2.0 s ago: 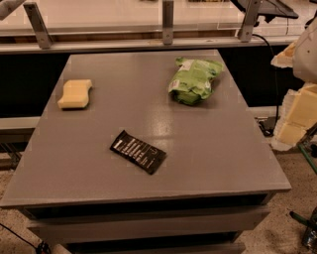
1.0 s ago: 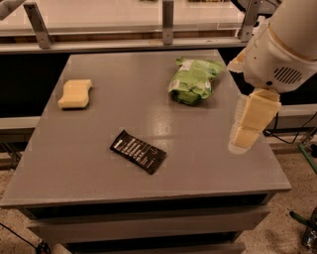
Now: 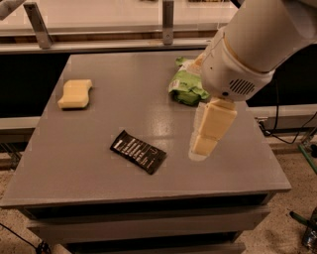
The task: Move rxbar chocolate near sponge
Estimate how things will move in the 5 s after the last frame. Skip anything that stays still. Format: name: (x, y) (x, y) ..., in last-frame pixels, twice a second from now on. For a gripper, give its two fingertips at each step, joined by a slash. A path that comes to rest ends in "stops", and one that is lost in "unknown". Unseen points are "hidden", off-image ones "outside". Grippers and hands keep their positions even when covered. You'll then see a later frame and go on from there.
cream two-finger robot gripper: (195, 157)/(187, 69) (194, 156)/(189, 76) (193, 155)/(190, 79) (179, 168)/(180, 92) (155, 186)/(163, 109) (151, 188)/(160, 113) (139, 193)/(149, 128) (135, 191)/(146, 127) (131, 184)/(145, 126) (130, 173)/(140, 130) (132, 155)/(136, 135)

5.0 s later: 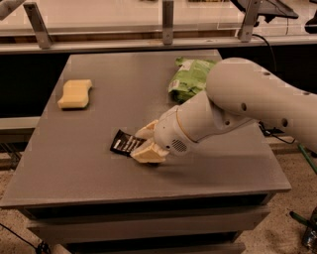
black rxbar chocolate bar: (138, 148) (136, 146) (129, 140) (123, 136) (119, 133) (115, 127) (110, 116) (110, 109) (109, 102) (108, 99) (107, 106)
cream two-finger robot gripper: (132, 155)/(136, 135) (130, 153)/(133, 133) (123, 148)/(126, 128) (118, 144)/(120, 124) (115, 141)/(117, 122) (111, 136)/(113, 117) (107, 125)/(108, 105) (106, 117)/(108, 98) (105, 109)/(107, 91) (103, 107)/(106, 84) (99, 114)/(105, 79)

